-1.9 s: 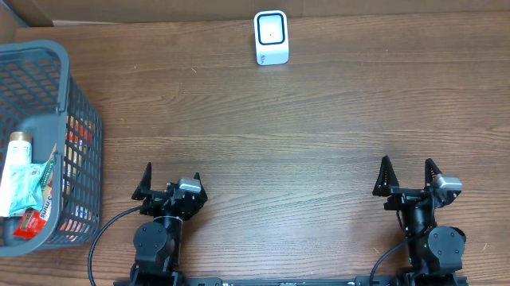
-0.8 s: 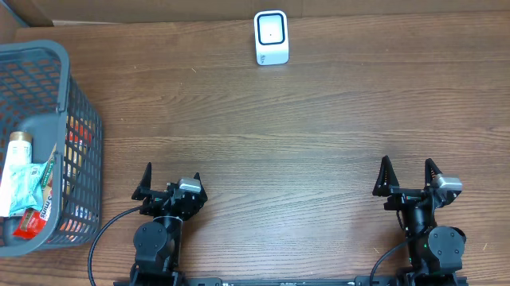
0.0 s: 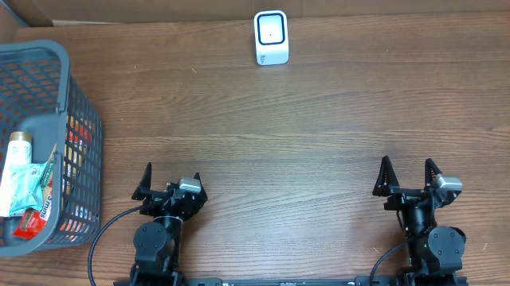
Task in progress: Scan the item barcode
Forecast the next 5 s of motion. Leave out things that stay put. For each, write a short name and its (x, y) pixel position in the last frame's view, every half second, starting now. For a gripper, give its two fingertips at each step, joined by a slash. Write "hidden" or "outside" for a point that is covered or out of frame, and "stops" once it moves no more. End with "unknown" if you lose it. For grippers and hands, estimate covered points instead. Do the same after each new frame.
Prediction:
left gripper: (149, 163)/(197, 172) (149, 163)/(197, 172) (149, 163)/(197, 172) (149, 163)/(197, 172) (149, 162)/(197, 172) (149, 162)/(197, 171) (147, 163)/(198, 168) (115, 155)/(179, 155) (55, 104)/(164, 116) (94, 79)/(199, 107) (28, 75)/(79, 94)

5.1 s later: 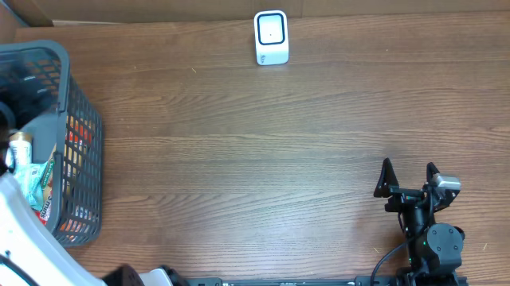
orange spaghetti packet: (53, 176) (53, 176) (53, 176) (53, 176) (53, 176) (53, 176) hidden hidden hidden hidden (89, 174)
grey plastic basket: (40, 148) (40, 148) (40, 148) (40, 148) (40, 148) (40, 148) (40, 148) (41, 148) (45, 149) (50, 150) (54, 151)
teal pouch: (26, 188) (26, 188) (26, 188) (26, 188) (26, 188) hidden hidden (40, 193) (43, 194) (46, 194) (50, 195)
left gripper: (8, 75)/(46, 91) (8, 108)/(41, 123) (14, 131)/(42, 146) (22, 136)/(47, 151) (29, 141)/(51, 153) (41, 151)/(59, 157) (46, 146)/(63, 150) (49, 137)/(66, 139) (55, 141)/(72, 140) (62, 149)/(79, 145) (68, 157)/(85, 150)

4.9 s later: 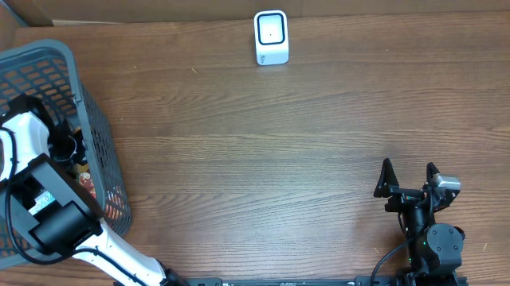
orange spaghetti packet: (89, 173) (89, 176) (89, 176) (74, 159) (74, 161) (76, 167) stops
left gripper: (68, 155)/(84, 149) (68, 163)/(86, 156) (70, 163)/(86, 157) (57, 148)/(71, 142) (41, 141)/(61, 133) (31, 141)/(56, 131) (30, 147)/(56, 137) (28, 152)/(53, 142) (28, 156)/(54, 146) (31, 159)/(57, 149) (38, 165)/(65, 154)

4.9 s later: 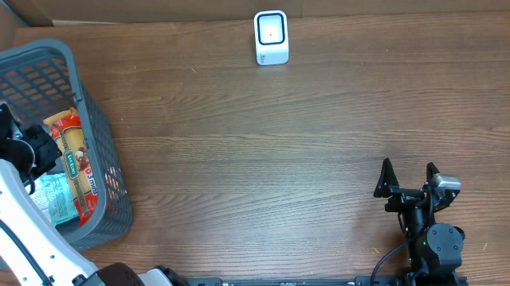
left gripper: (35, 163)/(61, 153) (51, 172)/(79, 160) (54, 172)/(82, 161) (56, 173)/(85, 162) (59, 173)/(88, 162) (60, 173)/(88, 163) (61, 173)/(88, 163) (61, 172)/(88, 162) (61, 172)/(88, 162) (61, 169)/(88, 160) (61, 168)/(88, 160)

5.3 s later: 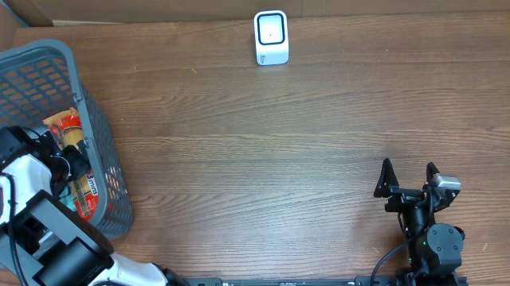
orange spaghetti packet: (76, 167) (76, 167) (78, 164) (66, 155) (14, 111) (144, 73) (260, 108) (288, 142) (284, 154) stops
left gripper: (61, 167)/(88, 160) (61, 159)/(86, 150) (66, 157)/(84, 152) (52, 145)/(69, 140) (0, 97)/(13, 91) (120, 61)/(154, 59) (249, 94)/(274, 96) (276, 129)/(304, 131) (268, 130)/(311, 133) (191, 90)/(237, 102) (114, 51)/(164, 72)

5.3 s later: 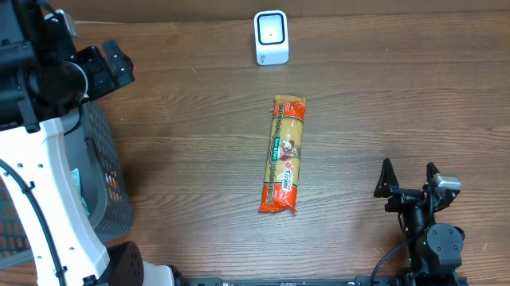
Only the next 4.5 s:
left gripper: (68, 28)/(120, 54) (57, 43)/(108, 65) (46, 58)/(96, 77) (36, 73)/(84, 88) (26, 88)/(72, 99) (13, 108)/(53, 117) (5, 130)/(38, 138) (30, 147)/(62, 155) (56, 163)/(86, 171) (68, 189)/(90, 191)

